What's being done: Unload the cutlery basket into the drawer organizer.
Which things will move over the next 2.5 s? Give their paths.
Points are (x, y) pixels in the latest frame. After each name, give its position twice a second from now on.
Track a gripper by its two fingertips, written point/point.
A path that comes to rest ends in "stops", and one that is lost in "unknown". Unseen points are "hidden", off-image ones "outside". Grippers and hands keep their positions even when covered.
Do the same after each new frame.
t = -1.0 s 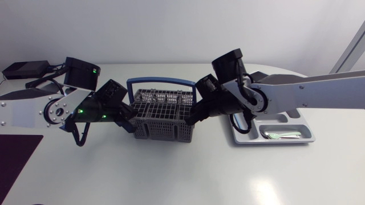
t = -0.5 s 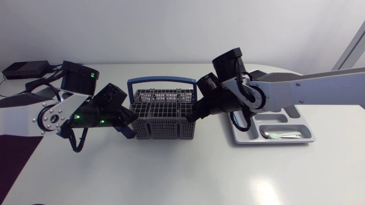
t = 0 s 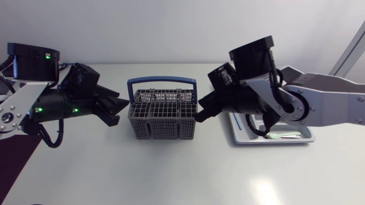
robot's left gripper: (120, 100)/(130, 108) (95, 92)/(116, 104) (73, 86)/(98, 96) (53, 86)/(83, 98) (43, 96)/(76, 106) (45, 116)/(78, 122)
robot's right gripper: (199, 103)/(205, 100) (216, 106)/(238, 94) (254, 86)/(283, 78) (288, 88)/(324, 82) (306, 99)/(347, 94) (297, 116)/(334, 114)

